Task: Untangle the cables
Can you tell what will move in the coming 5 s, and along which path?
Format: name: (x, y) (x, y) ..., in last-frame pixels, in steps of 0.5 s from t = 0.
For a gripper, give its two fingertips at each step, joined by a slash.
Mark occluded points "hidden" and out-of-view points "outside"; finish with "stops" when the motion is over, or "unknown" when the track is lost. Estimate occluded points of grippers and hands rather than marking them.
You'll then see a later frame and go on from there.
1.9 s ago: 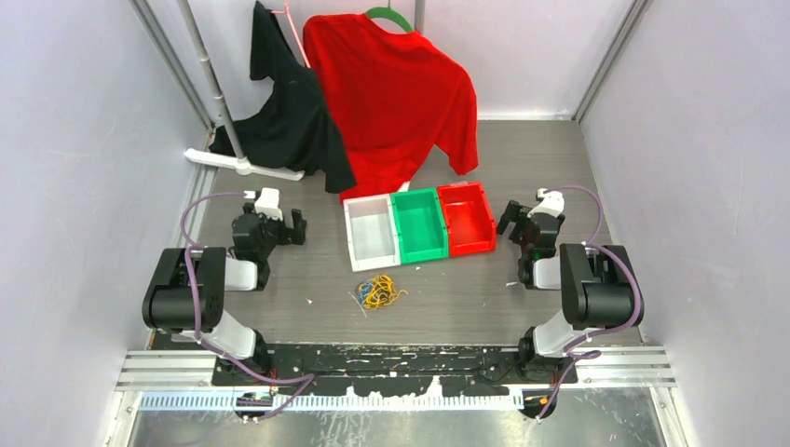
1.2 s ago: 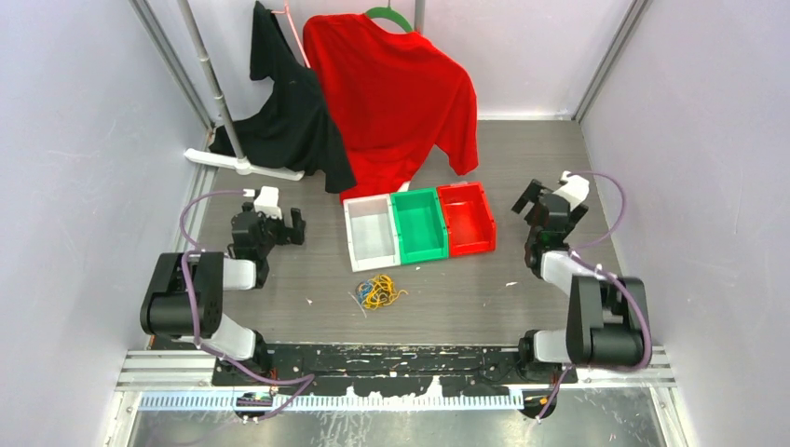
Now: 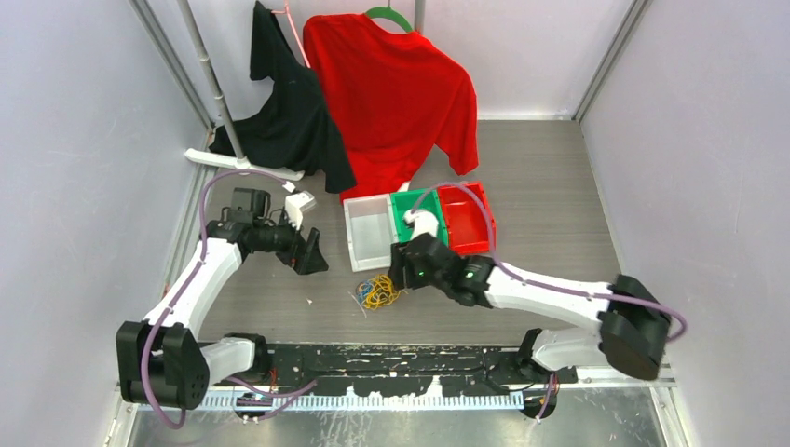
yellow cable: (381, 291) (381, 292) (380, 294) (368, 296) (366, 297) (367, 298) (367, 297) (369, 296) (367, 293) (343, 297) (345, 289)
yellow cable: (379, 293) (379, 296) (378, 296) (366, 298) (364, 300) (364, 300) (364, 300) (367, 300) (367, 295) (343, 304) (346, 294)
robot's left gripper: (310, 250)/(328, 266) (312, 255)/(327, 268) (320, 254)/(332, 266) (337, 261)/(345, 275) (349, 261)/(355, 271) (337, 261)/(344, 267) (329, 256)/(337, 263) (328, 256)/(335, 263) (335, 259)/(341, 267) (336, 265)/(342, 278) (332, 253)/(339, 278)
robot's right gripper: (390, 273)/(411, 267) (363, 283)/(368, 281) (365, 280)/(365, 280) (359, 275)/(359, 275) (345, 267)/(345, 267) (362, 274)/(379, 267) (372, 295)/(385, 290) (373, 284)/(373, 284) (356, 268)/(356, 268) (341, 246)/(341, 246) (341, 236)/(342, 236)

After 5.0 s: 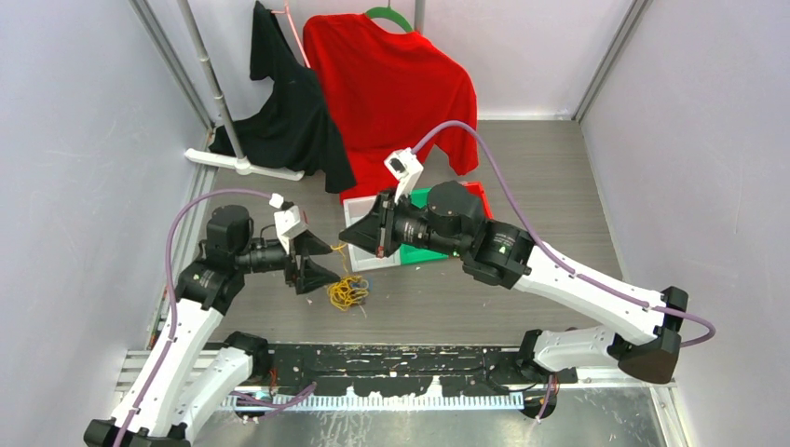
yellow cable: (346, 288) (350, 285) (336, 278) (341, 272) (340, 270) (336, 265) (334, 260) (332, 254) (331, 243) (325, 224) (313, 190)
yellow cable: (347, 293) (353, 294) (336, 287) (344, 288) (346, 294) (344, 294) (349, 301) (349, 300) (353, 303) (355, 294) (368, 292)
blue cable: (358, 286) (359, 299) (327, 292) (331, 287) (331, 296) (334, 296) (348, 308) (355, 310) (358, 312) (355, 305) (371, 311)
robot's left gripper: (333, 251)/(340, 276) (345, 241)/(352, 269) (353, 253)/(353, 254) (350, 243)/(350, 244) (347, 237)/(347, 238) (343, 226)/(343, 227) (337, 205)/(337, 206) (338, 198)/(338, 200) (339, 179)/(339, 180) (322, 139)/(323, 140) (274, 52)/(275, 54)
robot's right gripper: (341, 234)/(341, 234) (325, 226)/(326, 226) (329, 221)/(332, 219) (359, 267)/(379, 247) (315, 270)/(330, 250) (317, 265)/(327, 256) (331, 276)/(349, 262) (351, 264)/(373, 245) (315, 267)/(334, 248) (329, 283)/(345, 269) (344, 292)/(363, 279)

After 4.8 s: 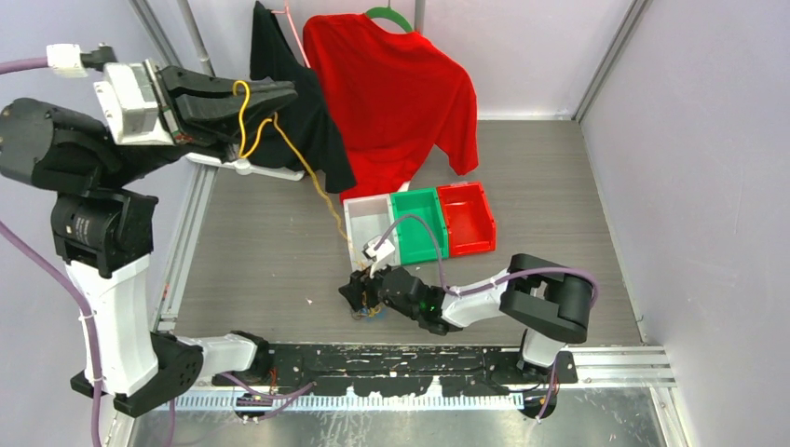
yellow cable: (318, 198) (301, 172) (311, 240) (332, 283) (344, 298) (344, 302) (348, 301) (354, 298) (359, 297) (368, 288) (382, 265)
yellow cable: (365, 293) (374, 290) (369, 290) (367, 291) (371, 291) (377, 290) (384, 289) (386, 288) (393, 290) (399, 291) (402, 288)
blue cable: (367, 310) (381, 314) (377, 308) (375, 306) (377, 306) (381, 303) (386, 300) (386, 298) (397, 298) (406, 299) (408, 298)
robot's left gripper: (293, 85)/(294, 87) outside (277, 93)/(278, 94) (310, 241)/(312, 246) (326, 277)/(329, 300) (354, 299)/(353, 318) (356, 283)/(357, 299) (359, 285)/(359, 302) (365, 291)/(364, 305) (366, 293)/(366, 294) (346, 247)/(346, 248)
robot's right gripper: (340, 288)/(358, 276) (355, 295)/(375, 284) (360, 283)/(377, 272) (369, 282)/(374, 279) (376, 279)/(378, 278) (384, 277)/(385, 277) (391, 275)/(391, 274) (392, 272)/(392, 272) (397, 276)/(397, 276) (403, 277)/(403, 277) (410, 278)/(410, 278)

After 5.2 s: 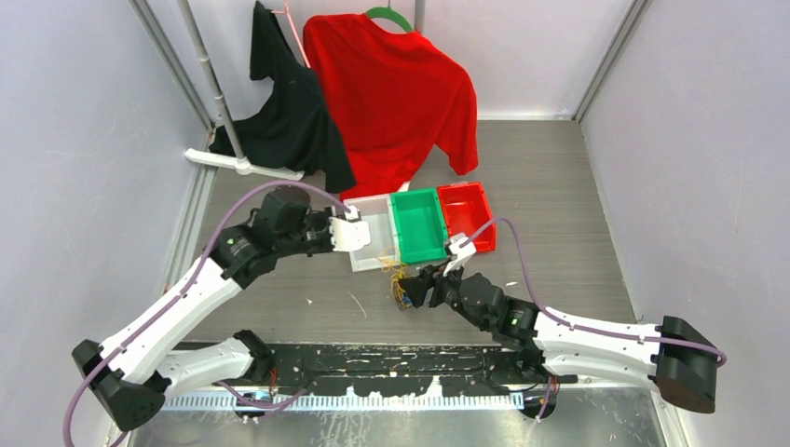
yellow cable: (379, 257) (357, 238) (344, 228) (337, 226) (338, 232) (337, 244) (306, 298) (307, 304) (311, 304) (312, 296) (316, 287)
yellow cable: (400, 286) (386, 282) (363, 263) (351, 259) (349, 271) (355, 272) (337, 292) (340, 292) (343, 290) (342, 286) (335, 284)
blue cable: (406, 295) (394, 285) (367, 271) (354, 270) (354, 281) (364, 279) (346, 292) (350, 292) (353, 291) (352, 288) (342, 287)
robot's left gripper: (341, 227)/(341, 228) (341, 200)/(341, 201) (336, 189)/(336, 190) (332, 195)/(332, 197) (331, 193)/(331, 195) (333, 195)/(334, 196) (330, 195)/(331, 196) (319, 291)/(315, 316) (317, 312)/(312, 335) (314, 299)/(314, 300) (314, 268)/(314, 269)
robot's right gripper: (400, 279)/(419, 270) (345, 260)/(367, 239) (338, 250)/(352, 238) (334, 247)/(349, 227) (331, 247)/(341, 234) (338, 250)/(345, 236) (333, 253)/(339, 243) (363, 254)/(372, 247) (369, 249)/(379, 243) (370, 247)/(380, 242) (364, 252)/(377, 241)

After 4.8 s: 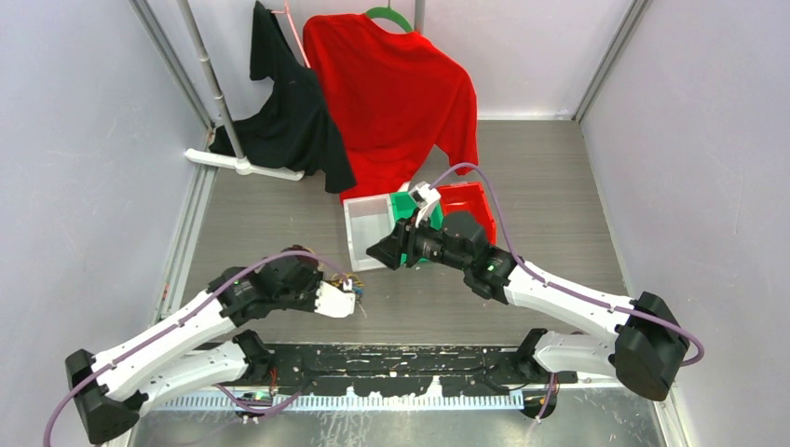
yellow cable: (315, 289) (317, 282) (348, 263) (341, 250) (344, 219) (361, 175) (392, 173) (408, 186) (442, 191) (462, 194) (463, 204)
yellow cable: (341, 286) (321, 278) (360, 280) (347, 291) (342, 298) (345, 300) (346, 300) stops
blue cable: (351, 289) (324, 282) (370, 283) (344, 292) (329, 299) stops
robot's left gripper: (310, 286)/(310, 287) (317, 250)/(317, 251) (330, 232)/(330, 234) (329, 217)/(329, 218) (325, 183)/(325, 184) (342, 143)/(342, 144) (369, 134)/(370, 135) (402, 146)/(402, 148) (438, 151)/(438, 152) (467, 142)/(468, 144) (465, 161)/(465, 163)
robot's right gripper: (368, 250)/(380, 241) (348, 265)/(362, 250) (314, 262)/(322, 244) (334, 280)/(340, 273) (348, 283)/(357, 276) (366, 246)/(390, 234) (419, 207)/(449, 205) (479, 189)/(509, 200) (493, 195)/(513, 209) (483, 208)/(492, 218) (483, 211)/(490, 221)

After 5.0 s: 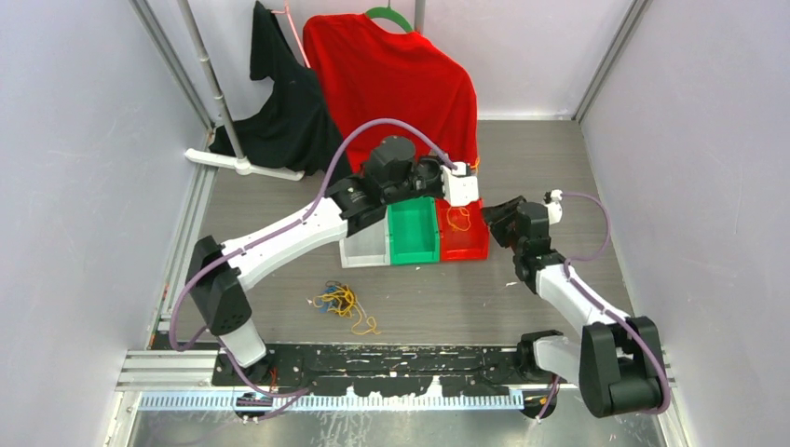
yellow cable: (463, 205) (459, 218) (458, 228) stops
yellow cable: (347, 306) (347, 306) (347, 306) (347, 306) (347, 306) (347, 306) (348, 306) (344, 304) (331, 281) (328, 279) (344, 279)
blue cable: (332, 298) (332, 298) (332, 298) (332, 298) (332, 298) (332, 298) (331, 298) (331, 296) (322, 273) (321, 270) (333, 270)
robot's left gripper: (465, 165)/(465, 166) (467, 194)/(467, 195) (457, 223)/(457, 224) (448, 208)/(449, 242) (375, 168)/(383, 205) (313, 267)/(317, 296) (320, 289)/(322, 306) (324, 292)/(324, 293) (319, 255)/(320, 256) (329, 242)/(329, 243) (336, 247)/(336, 248)
robot's right gripper: (483, 210)/(491, 221) (507, 208)/(517, 224) (520, 207)/(530, 223) (519, 203)/(529, 218) (479, 209)/(495, 221) (396, 261)/(416, 258) (419, 239)/(431, 239) (427, 240)/(435, 240) (393, 235)/(413, 230) (341, 266)/(359, 247) (338, 243)/(359, 230)

